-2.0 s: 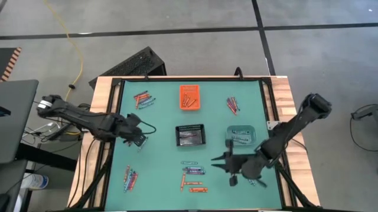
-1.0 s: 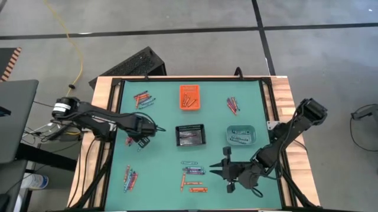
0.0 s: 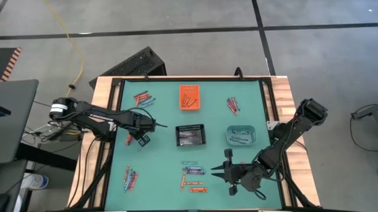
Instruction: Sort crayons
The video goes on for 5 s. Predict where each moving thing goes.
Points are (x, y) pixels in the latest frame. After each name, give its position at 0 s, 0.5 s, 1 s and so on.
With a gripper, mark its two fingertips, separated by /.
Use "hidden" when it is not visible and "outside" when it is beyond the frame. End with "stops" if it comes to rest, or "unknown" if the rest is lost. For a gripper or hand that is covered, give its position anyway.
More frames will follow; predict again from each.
robot's left gripper: (137, 133)/(139, 135) (149, 133)/(149, 134) (176, 132)/(176, 133) (191, 134)/(191, 135) (192, 130)/(193, 133) (171, 122)/(172, 127) (165, 146)/(165, 151) (162, 154)/(162, 158) (189, 164)/(189, 169) (191, 158)/(190, 163) (189, 159)/(189, 163)
robot's right gripper: (212, 174)/(212, 170) (212, 174)/(212, 170) (212, 172)/(211, 168) (211, 170)/(211, 167) (212, 166)/(212, 163) (211, 155)/(212, 151) (202, 144)/(203, 141) stops

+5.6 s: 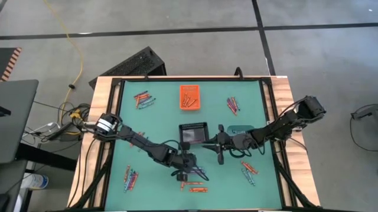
robot's left gripper: (192, 161)/(192, 161) (201, 157)/(201, 157) (217, 142)/(217, 143) (235, 133)/(235, 133) (242, 131)/(242, 132) (236, 128)/(237, 132) (200, 93)/(201, 98) (149, 75)/(152, 79) (131, 96)/(135, 98) (135, 99)/(139, 101) (138, 98)/(142, 101)
robot's right gripper: (203, 146)/(203, 143) (215, 151)/(215, 147) (234, 176)/(233, 172) (235, 176)/(234, 172) (238, 180)/(237, 176) (237, 179)/(236, 175) (236, 178)/(234, 174) (231, 175)/(230, 170) (224, 169)/(223, 165) (219, 161)/(219, 157) (219, 161)/(219, 157)

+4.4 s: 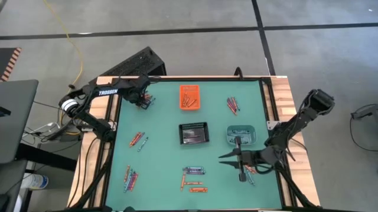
orange crayon: (143, 97) (143, 97) (143, 97) (143, 97) (143, 98) (146, 98) (161, 99) (175, 99) (184, 98) (186, 99) (188, 100)
robot's left gripper: (135, 100)/(139, 102) (138, 98)/(142, 101) (139, 98)/(141, 101) (138, 98)/(140, 101) (138, 102)/(139, 104) (137, 102)/(138, 103) (151, 99)/(151, 99) (173, 105)/(174, 105) (184, 100)/(184, 100) (184, 101)/(184, 101) (187, 98)/(187, 98)

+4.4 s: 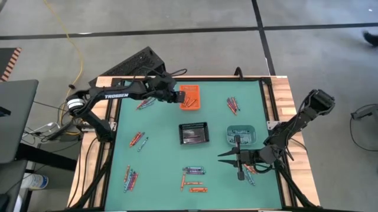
orange crayon: (193, 183) (193, 183) (193, 183) (193, 183) (193, 183) (193, 183) (193, 183) (193, 183) (193, 181) (195, 165) (197, 147)
robot's left gripper: (183, 99)/(184, 99) (187, 98)/(188, 97) (186, 99)/(188, 99) (184, 94)/(187, 94) (158, 120)/(161, 123) (177, 162)/(177, 168) (194, 182)/(192, 188) (192, 177)/(191, 183) (189, 177)/(188, 182) (187, 180)/(187, 180) (196, 162)/(195, 163)

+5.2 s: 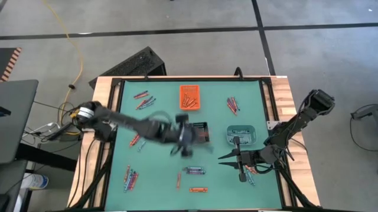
orange crayon: (198, 140) (195, 125) (192, 111) (190, 102) stops
robot's left gripper: (197, 131)/(197, 131) (190, 96)/(191, 96) (191, 98)/(194, 99) (185, 88)/(189, 90) (173, 96)/(175, 100) (166, 113)/(167, 118) (164, 118)/(165, 123) stops
robot's right gripper: (219, 163)/(219, 159) (219, 163)/(219, 159) (219, 163)/(219, 159) (219, 163)/(219, 159) (213, 150)/(213, 146) (208, 122)/(209, 119) (228, 104)/(231, 103) (235, 99)/(239, 98) (229, 110)/(232, 108) (231, 112)/(234, 110) (231, 116)/(233, 114)

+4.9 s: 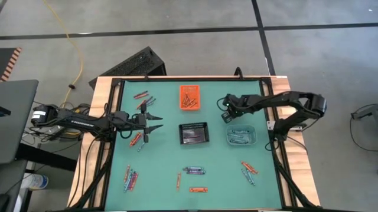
robot's left gripper: (163, 119)/(163, 125) (162, 119)/(163, 125) (160, 114)/(161, 119) (160, 115)/(161, 121) (160, 116)/(161, 121) (160, 121)/(161, 126) (162, 144)/(160, 148) (146, 165)/(147, 169) (134, 140)/(138, 144) (144, 137)/(147, 140) (140, 134)/(143, 138)
robot's right gripper: (230, 115)/(233, 114) (230, 112)/(230, 112) (201, 100)/(201, 100) (190, 97)/(190, 97) (191, 97)/(194, 96) (192, 108)/(195, 105) (204, 134)/(205, 130) (205, 160)/(205, 155) (203, 164)/(203, 159) stops

